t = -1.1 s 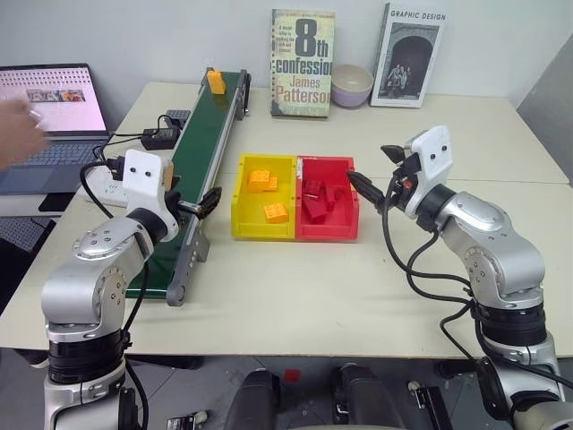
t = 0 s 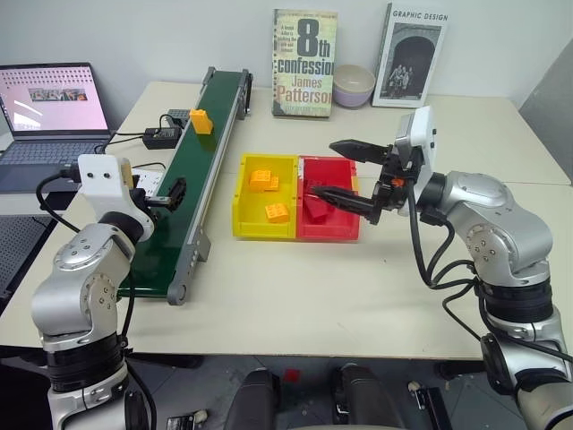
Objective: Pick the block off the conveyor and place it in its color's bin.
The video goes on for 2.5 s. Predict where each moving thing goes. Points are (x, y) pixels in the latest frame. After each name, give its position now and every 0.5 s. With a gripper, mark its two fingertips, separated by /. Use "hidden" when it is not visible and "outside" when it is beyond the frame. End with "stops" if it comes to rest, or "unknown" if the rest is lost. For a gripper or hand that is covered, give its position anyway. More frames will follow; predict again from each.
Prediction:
yellow toy block: (201, 122) (190, 147) (178, 172) (165, 199) (160, 199) (167, 176)
left gripper: (183, 178)/(131, 174) (189, 181)/(137, 176) (194, 184)/(144, 179) (186, 199)/(145, 195) (182, 197)/(149, 195) (192, 175)/(157, 172)
right gripper: (329, 145)/(311, 189) (326, 148)/(309, 193) (322, 153)/(307, 200) (321, 157)/(305, 203) (325, 154)/(308, 201) (331, 150)/(312, 195)

